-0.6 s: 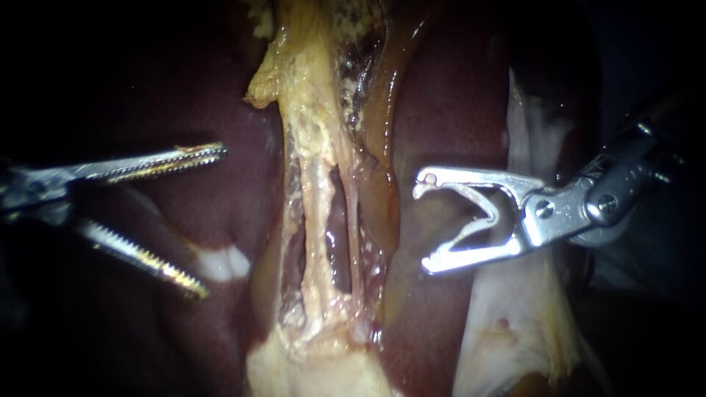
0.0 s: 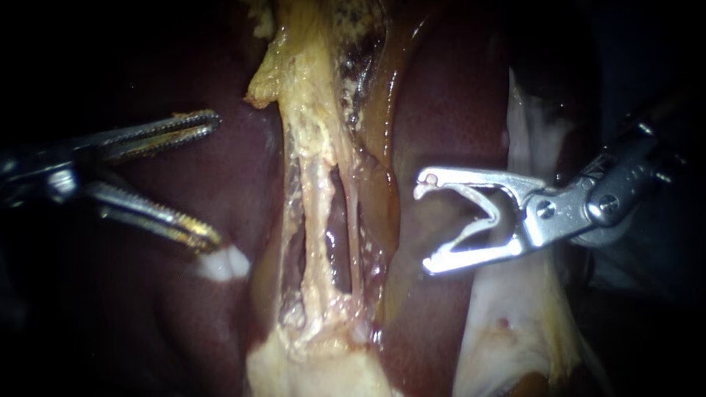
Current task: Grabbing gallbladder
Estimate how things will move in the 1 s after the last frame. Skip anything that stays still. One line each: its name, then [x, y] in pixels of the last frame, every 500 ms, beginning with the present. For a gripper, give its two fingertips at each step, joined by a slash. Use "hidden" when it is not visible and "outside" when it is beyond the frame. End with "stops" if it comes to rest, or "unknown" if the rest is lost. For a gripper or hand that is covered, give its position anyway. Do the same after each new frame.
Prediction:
left gripper: [216, 120]/[218, 241] [250, 62]/[276, 137] [280, 49]/[302, 110]

